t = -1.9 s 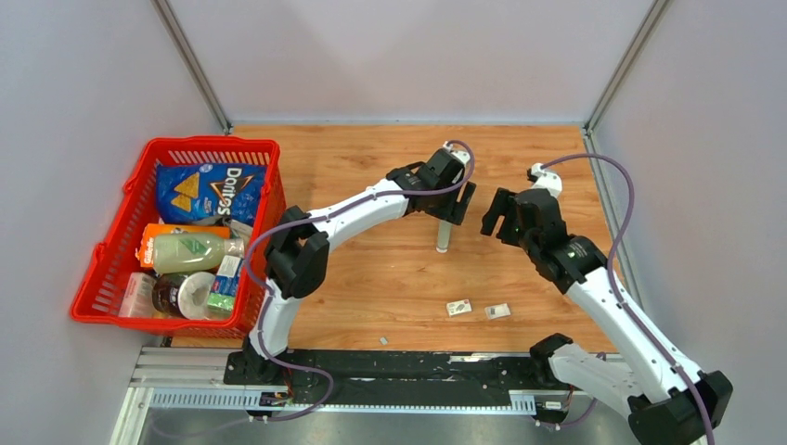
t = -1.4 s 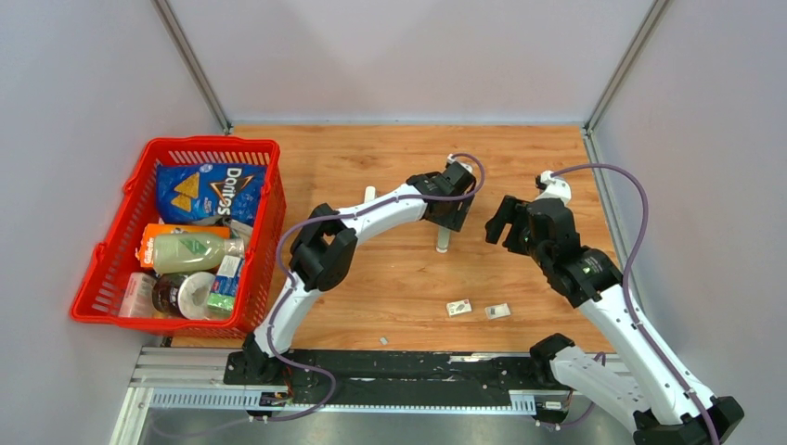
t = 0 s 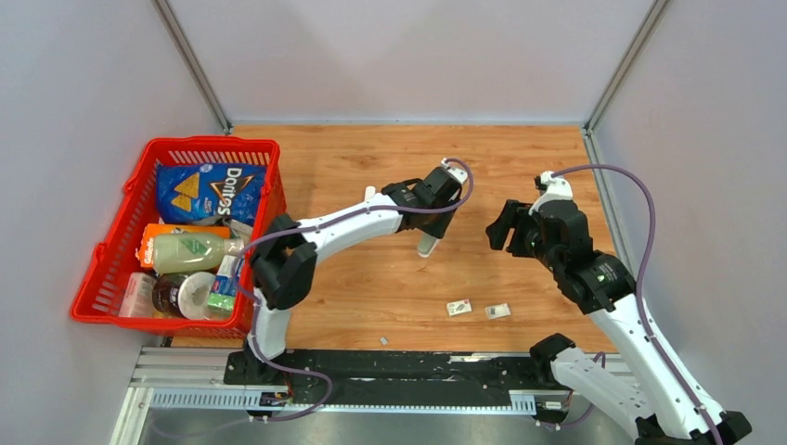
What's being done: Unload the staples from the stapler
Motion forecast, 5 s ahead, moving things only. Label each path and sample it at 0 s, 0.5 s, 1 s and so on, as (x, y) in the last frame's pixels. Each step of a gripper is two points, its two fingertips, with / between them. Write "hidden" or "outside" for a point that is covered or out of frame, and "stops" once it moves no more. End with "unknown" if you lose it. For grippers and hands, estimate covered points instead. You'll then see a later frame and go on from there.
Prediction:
grey-green and white stapler: (433, 238) (421, 267) (411, 296) (410, 300) (408, 305) (406, 308) (401, 295) (403, 267) (398, 267) (394, 265) (390, 267)
robot's left gripper: (434, 226)/(443, 231) (425, 249)/(432, 256) (419, 286)/(421, 295) (418, 294)/(418, 303) (418, 293)/(419, 302) (416, 296)/(417, 305) (412, 286)/(414, 295) (411, 249)/(415, 259) (405, 248)/(410, 257) (399, 245)/(406, 252) (394, 243)/(402, 249)
robot's right gripper: (489, 229)/(515, 231) (464, 246)/(483, 239) (437, 287)/(443, 274) (426, 293)/(431, 281) (422, 299)/(424, 292) (421, 304)/(421, 300) (417, 302)/(417, 297) (418, 331)/(418, 331) (428, 298)/(428, 298) (415, 261)/(415, 261) (394, 263)/(394, 263)

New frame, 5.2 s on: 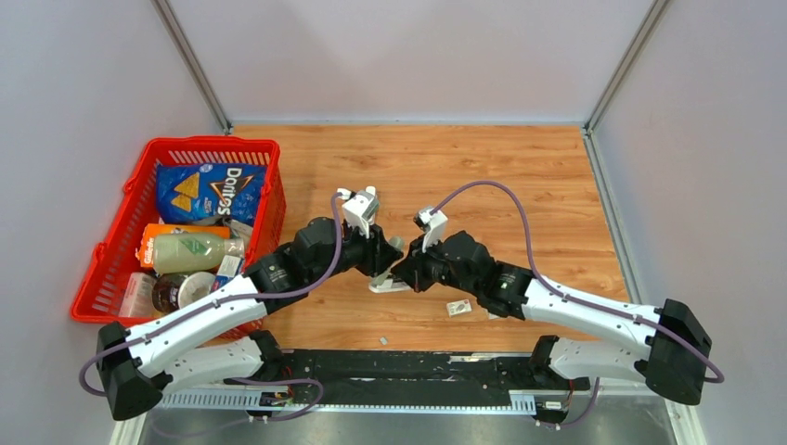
grey-green and white stapler: (389, 268) (381, 275) (373, 282) (370, 283) (368, 282) (371, 269) (374, 250) (389, 237) (391, 231) (378, 229) (377, 232)
robot's left gripper: (392, 246)/(401, 250) (387, 253)/(396, 256) (385, 257)/(394, 259) (383, 256)/(393, 258) (382, 253)/(392, 256) (389, 239)/(399, 242) (387, 216)/(396, 219) (397, 205)/(406, 209) (399, 199)/(408, 202) (384, 194)/(393, 197) (381, 197)/(391, 200)
robot's right gripper: (391, 270)/(391, 270) (382, 289)/(382, 289) (370, 295)/(370, 295) (368, 295)/(368, 295) (367, 297)/(367, 297) (390, 274)/(390, 274) (410, 287)/(410, 287) (406, 304)/(406, 304) (390, 301)/(390, 301) (386, 286)/(386, 286) (378, 286)/(378, 286)

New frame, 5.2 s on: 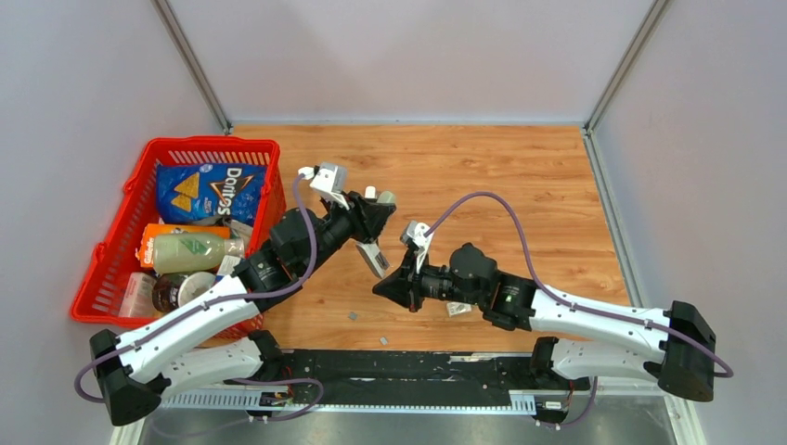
grey-green and white stapler: (376, 234) (381, 232) (386, 236) (392, 243) (401, 246) (407, 233) (406, 231) (414, 231) (411, 213) (399, 206) (388, 207)
robot's left gripper: (384, 201)/(394, 204) (391, 205)/(400, 209) (394, 216)/(403, 220) (398, 230)/(406, 234) (407, 234)/(414, 238) (410, 219)/(416, 223) (409, 217)/(415, 221) (409, 225)/(417, 229) (410, 198)/(419, 200) (395, 193)/(404, 194) (385, 200)/(394, 201)
robot's right gripper: (373, 289)/(373, 289) (366, 279)/(366, 279) (383, 258)/(383, 258) (416, 251)/(416, 251) (411, 252)/(411, 252) (401, 213)/(401, 213) (402, 213)/(402, 213) (448, 229)/(448, 229) (460, 253)/(460, 253) (448, 264)/(448, 264) (443, 266)/(446, 265)

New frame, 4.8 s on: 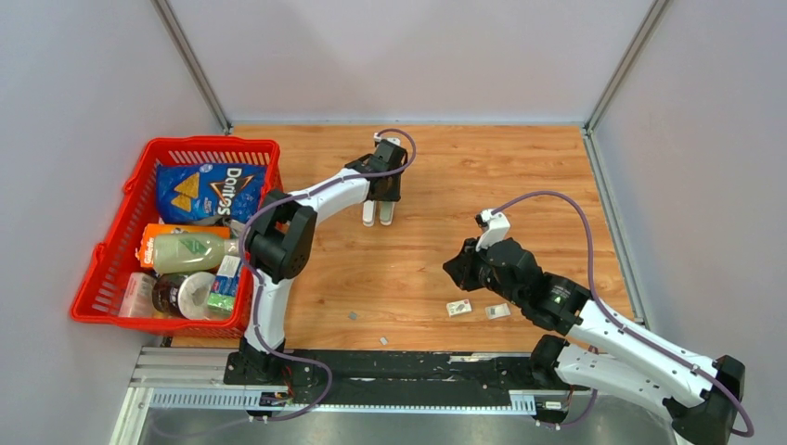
robot's left gripper: (386, 196)/(395, 197) (380, 196)/(404, 197) (378, 194)/(404, 196) (371, 253)/(395, 260) (370, 273)/(392, 281) (373, 280)/(394, 289) (376, 282)/(395, 292) (381, 287)/(399, 298) stops
robot's right gripper: (444, 265)/(446, 265) (439, 267)/(449, 265) (442, 274)/(456, 271) (471, 288)/(491, 288) (490, 292)/(509, 298) (507, 294)/(523, 303) (499, 303)/(509, 308) (499, 314)/(509, 318) (494, 309)/(503, 314) (486, 304)/(494, 308) (484, 307)/(490, 309)

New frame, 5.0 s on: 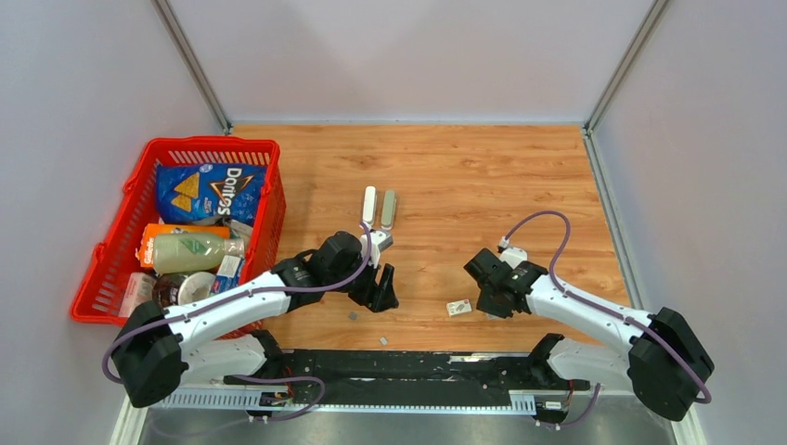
small white printed staple box: (459, 307) (459, 307) (459, 307) (459, 307) (459, 307) (459, 307) (459, 307) (459, 307) (453, 300) (439, 290) (424, 282)
small white staple box tray: (497, 311) (497, 311) (493, 313) (481, 290) (467, 281) (461, 279) (461, 279) (461, 279) hidden hidden hidden
robot's right gripper: (484, 308)/(489, 310) (484, 309)/(486, 310) (482, 309)/(482, 309) (470, 284)/(470, 284) (456, 276)/(456, 276) (451, 275)/(456, 275) (466, 282)/(475, 284) (475, 317)/(486, 318) (460, 310)/(472, 310) (439, 303)/(451, 301) (424, 293)/(436, 292)

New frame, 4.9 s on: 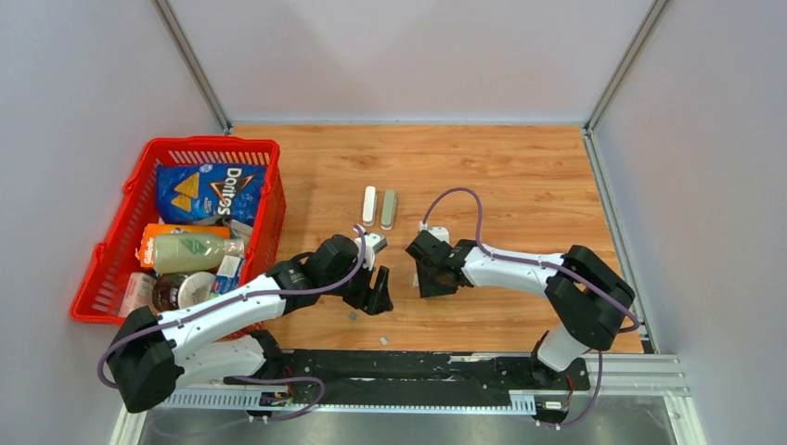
robot's left gripper: (374, 297)/(392, 307) (357, 296)/(377, 306) (336, 296)/(360, 302) (322, 295)/(348, 299) (320, 295)/(345, 298) (320, 295)/(345, 298) (320, 295)/(345, 298) (324, 294)/(349, 297) (330, 293)/(354, 296) (336, 292)/(360, 295) (340, 292)/(364, 296)
robot's right gripper: (424, 294)/(436, 292) (418, 306)/(435, 301) (395, 342)/(414, 331) (372, 346)/(391, 335) (374, 346)/(388, 337) (378, 343)/(388, 337) (383, 339)/(386, 337) (404, 318)/(407, 316) (450, 284)/(453, 284) (462, 277)/(466, 277) (463, 275)/(467, 275)

